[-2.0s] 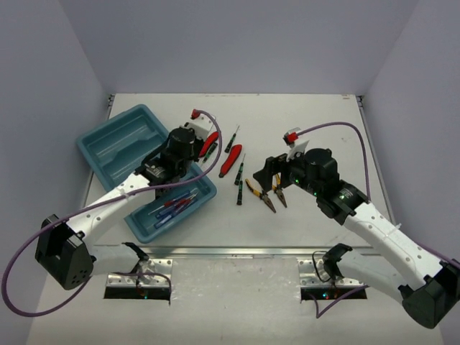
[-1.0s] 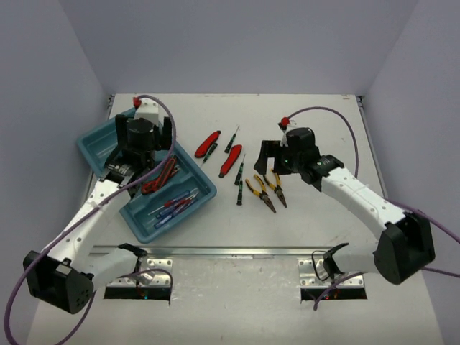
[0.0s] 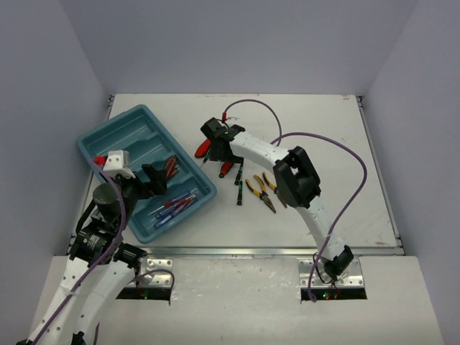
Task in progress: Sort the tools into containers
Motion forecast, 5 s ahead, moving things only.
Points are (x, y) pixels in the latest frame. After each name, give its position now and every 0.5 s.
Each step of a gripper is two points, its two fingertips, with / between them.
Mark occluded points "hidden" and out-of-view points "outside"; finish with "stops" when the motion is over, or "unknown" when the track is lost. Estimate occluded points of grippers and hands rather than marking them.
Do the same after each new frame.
red utility knife: (231, 160) (228, 160) (231, 160) (232, 154) (227, 159) (226, 156) (194, 143) (159, 184) (153, 189) (149, 192) hidden
left gripper: (146, 165)/(164, 190) (148, 166)/(166, 190) (164, 162)/(173, 187) (208, 154)/(194, 173) (228, 156)/(220, 163) (227, 154)/(221, 158) (190, 143)/(197, 144) (157, 173)/(165, 178) (144, 143)/(175, 155) (151, 101)/(194, 115) (178, 115)/(208, 125)
right gripper: (213, 159)/(236, 162) (222, 163)/(233, 165) (228, 164)/(237, 167) (230, 160)/(238, 168) (224, 165)/(234, 173) (226, 167)/(236, 176) (228, 177)/(247, 191) (244, 169)/(263, 184) (245, 171)/(264, 185) (249, 174)/(268, 187) (254, 185)/(272, 198)

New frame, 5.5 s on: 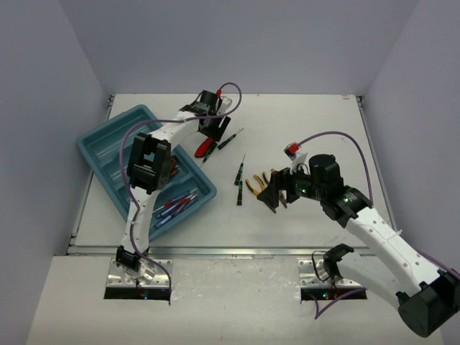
red utility knife: (208, 144) (206, 144) (204, 143) (202, 141) (202, 127) (197, 118) (159, 171) (154, 175) (147, 178) (147, 178) hidden
left gripper: (203, 132)/(219, 140) (205, 134)/(216, 139) (206, 134)/(213, 138) (203, 132)/(211, 135) (202, 116)/(211, 119) (196, 107)/(206, 109) (160, 158)/(168, 162) (158, 167)/(165, 171) (142, 130)/(182, 146) (124, 133)/(165, 132) (161, 144)/(175, 170)
right gripper: (257, 197)/(275, 208) (257, 197)/(275, 209) (257, 198)/(275, 209) (257, 198)/(275, 210) (257, 198)/(275, 210) (257, 198)/(275, 210) (257, 198)/(275, 210) (257, 198)/(275, 210) (254, 196)/(272, 205) (244, 187)/(264, 188) (233, 196)/(249, 195)

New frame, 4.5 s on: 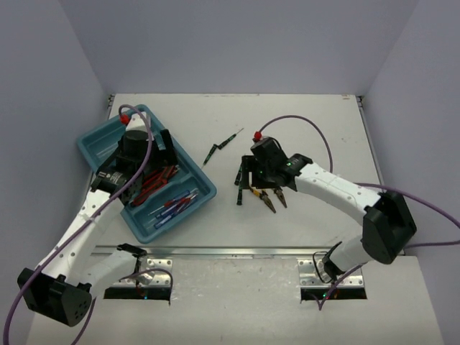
black and green precision screwdriver: (240, 189) (240, 189) (235, 185) (228, 179) (222, 185) (225, 182) (231, 180) (227, 179) (215, 161) hidden hidden
black and green precision screwdriver: (240, 171) hidden hidden hidden (206, 169) (206, 169) hidden hidden hidden (206, 169) (206, 169)
left gripper: (124, 133)/(165, 132) (161, 144)/(175, 170) (190, 159)/(187, 182) (219, 177)/(201, 191) (234, 181)/(211, 192) (235, 177)/(213, 190) (234, 167)/(214, 183) (238, 171)/(228, 177) (225, 154)/(217, 162) (151, 149)/(155, 152) (142, 154)/(146, 156)
right gripper: (244, 187)/(264, 188) (233, 196)/(249, 195) (229, 195)/(241, 196) (227, 192)/(234, 196) (224, 198)/(230, 203) (229, 194)/(235, 200) (234, 193)/(239, 199) (229, 189)/(235, 196) (230, 192)/(250, 207) (253, 193)/(267, 210) (257, 196)/(270, 213)

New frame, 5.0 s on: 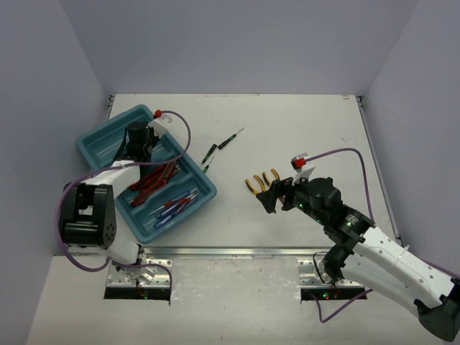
black and green precision screwdriver: (230, 139) (230, 139) (230, 139) (230, 139) (231, 140) (232, 140) hidden hidden hidden (144, 162) hidden
left gripper: (142, 154)/(146, 156) (132, 115)/(166, 134) (163, 100)/(180, 127) (228, 101)/(228, 127) (224, 139)/(237, 146) (221, 139)/(226, 141) (192, 130)/(197, 132) (151, 140)/(156, 142) (145, 149)/(152, 151) (160, 103)/(188, 111) (205, 127)/(223, 137)
right gripper: (257, 196)/(270, 213) (256, 194)/(270, 211) (253, 191)/(272, 199) (266, 194)/(285, 201) (278, 192)/(286, 207) (278, 194)/(286, 209) stops

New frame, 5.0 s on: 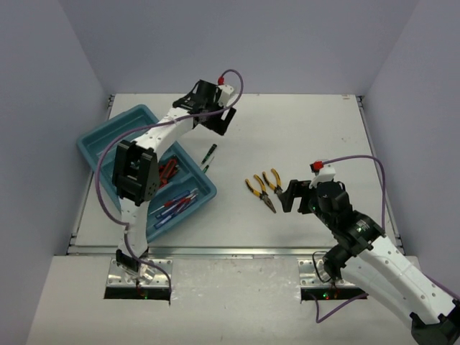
black and green precision screwdriver: (208, 155) (208, 155) (208, 155) (206, 155) (203, 142) hidden (150, 152) (151, 154) (151, 154) hidden hidden
left gripper: (206, 126)/(224, 135) (201, 145)/(220, 157) (207, 148)/(217, 154) (211, 147)/(215, 149) (208, 133)/(212, 135) (171, 127)/(175, 129) (149, 144)/(154, 147) (140, 99)/(176, 119) (186, 109)/(214, 122) (204, 155)/(219, 163) (208, 162)/(214, 165)

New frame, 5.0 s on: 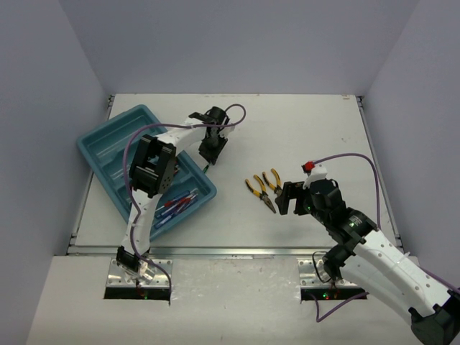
black and green precision screwdriver: (206, 169) (207, 169) (216, 167) (222, 155) (221, 143) (181, 120) hidden hidden hidden hidden (134, 167)
left gripper: (208, 162)/(214, 165) (211, 162)/(214, 163) (221, 159)/(224, 160) (226, 143)/(230, 144) (223, 133)/(227, 133) (180, 113)/(184, 114) (151, 137)/(155, 139) (127, 116)/(154, 119) (131, 122)/(161, 137) (147, 151)/(171, 169) (153, 161)/(178, 177)
right gripper: (276, 200)/(283, 215) (276, 200)/(283, 215) (276, 200)/(283, 215) (276, 200)/(283, 215) (276, 200)/(283, 215) (276, 200)/(283, 215) (277, 200)/(284, 215) (276, 202)/(283, 216) (270, 198)/(277, 214) (264, 201)/(276, 203) (261, 202)/(274, 196)

